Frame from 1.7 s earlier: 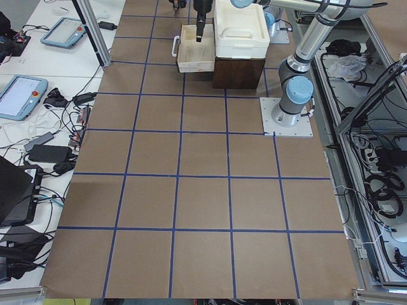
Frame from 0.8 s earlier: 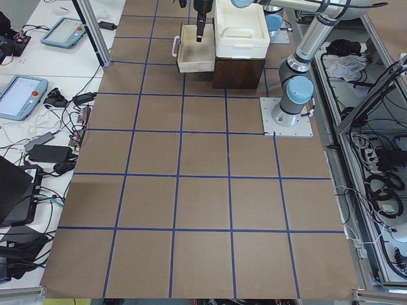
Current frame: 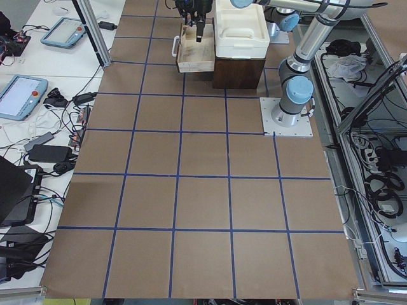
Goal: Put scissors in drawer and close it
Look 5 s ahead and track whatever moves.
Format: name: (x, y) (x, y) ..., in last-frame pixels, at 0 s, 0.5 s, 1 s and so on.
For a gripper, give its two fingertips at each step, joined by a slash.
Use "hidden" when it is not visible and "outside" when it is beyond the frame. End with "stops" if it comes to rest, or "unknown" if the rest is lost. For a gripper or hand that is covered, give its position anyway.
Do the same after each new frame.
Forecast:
orange-handled scissors: (188, 26) (191, 36) (192, 41) (194, 44) stops
left gripper: (186, 25)/(191, 25) (189, 36)/(193, 36) (191, 40)/(195, 41) (190, 41)/(196, 42) (183, 34)/(196, 34) outside outside outside outside outside outside
right gripper: (199, 42)/(199, 40) (199, 42)/(199, 40) (200, 42)/(200, 40) (200, 43)/(200, 41) (198, 44)/(199, 42) (188, 47)/(189, 45) (175, 50)/(176, 48) (167, 49)/(167, 47) (161, 50)/(161, 48) (164, 54)/(164, 52) (166, 58)/(166, 56)

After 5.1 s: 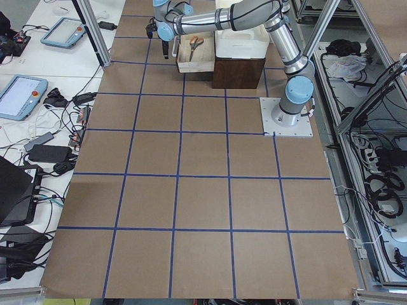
orange-handled scissors: (195, 46) (195, 46) (197, 46) (201, 46) (205, 46) (209, 46) (211, 46) hidden hidden hidden hidden
wooden drawer with white handle: (195, 48) (196, 48) (198, 48) (203, 48) (208, 48) (213, 47) (219, 47) (225, 47) (228, 47) stops
right gripper: (167, 59)/(167, 57) (170, 59)/(170, 57) (173, 58)/(173, 56) (178, 56)/(178, 54) (182, 53)/(182, 51) (187, 53)/(187, 51) (193, 52)/(193, 50) (200, 53)/(200, 51) (202, 52)/(202, 50) (202, 50)/(202, 48) (199, 43)/(199, 41)

